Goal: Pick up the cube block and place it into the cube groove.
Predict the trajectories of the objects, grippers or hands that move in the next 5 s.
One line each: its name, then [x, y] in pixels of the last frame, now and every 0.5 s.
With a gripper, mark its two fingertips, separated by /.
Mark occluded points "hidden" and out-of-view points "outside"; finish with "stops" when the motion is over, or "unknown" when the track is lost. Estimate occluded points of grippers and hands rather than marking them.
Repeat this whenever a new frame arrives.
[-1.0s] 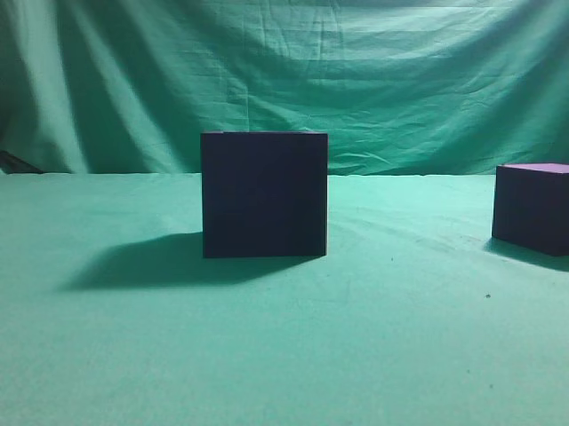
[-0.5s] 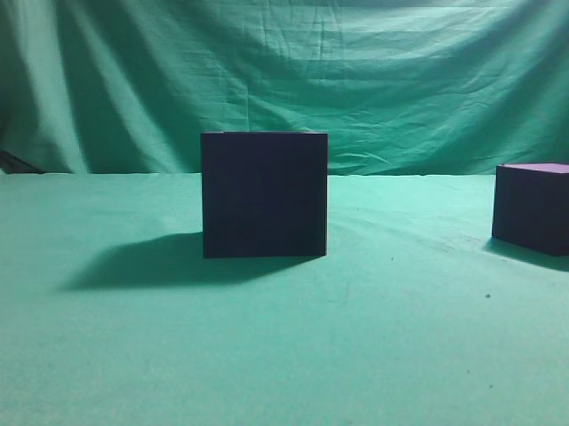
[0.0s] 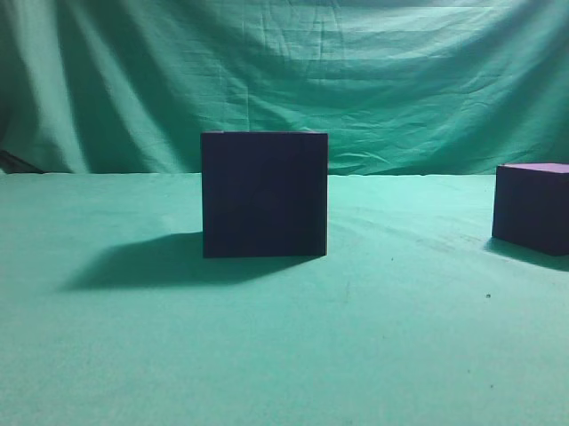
small purple cube block: [548, 208] [548, 208] [548, 208] [548, 208] [548, 208] [546, 203] [488, 105] [344, 85] [267, 86] [281, 113] [279, 146]
dark box with cube groove: [264, 194] [264, 194] [264, 194] [264, 194] [264, 194] [264, 194] [264, 194] [264, 194] [265, 194] [278, 194] [279, 194]
black robot gripper: outside outside outside [563, 111]/[567, 111] [509, 141]/[567, 138] [519, 206]/[567, 198] [446, 109]/[530, 106] [299, 83]/[388, 94] [218, 85]/[311, 100] [231, 103]/[324, 112] [226, 104]/[326, 112]

